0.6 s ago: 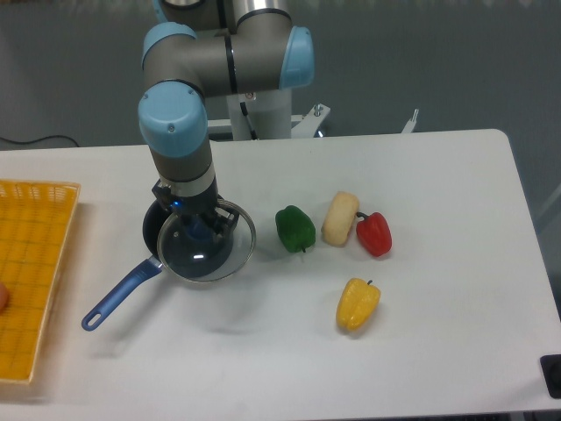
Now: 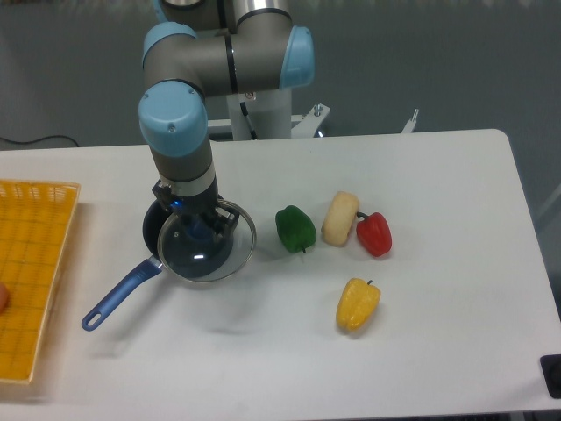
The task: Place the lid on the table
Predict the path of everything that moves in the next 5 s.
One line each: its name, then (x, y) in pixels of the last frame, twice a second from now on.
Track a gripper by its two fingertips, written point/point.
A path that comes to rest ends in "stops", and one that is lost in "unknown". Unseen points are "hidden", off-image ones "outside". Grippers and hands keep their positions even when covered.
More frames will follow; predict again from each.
glass lid with blue knob: (207, 240) (214, 252) (221, 263) (241, 278) (249, 288) (254, 293) (259, 298) (259, 298) stops
gripper: (215, 235)/(190, 224) (218, 241)/(193, 230) (229, 258)/(203, 247) (250, 274)/(225, 264) (257, 285)/(231, 275) (264, 294)/(239, 285) stops

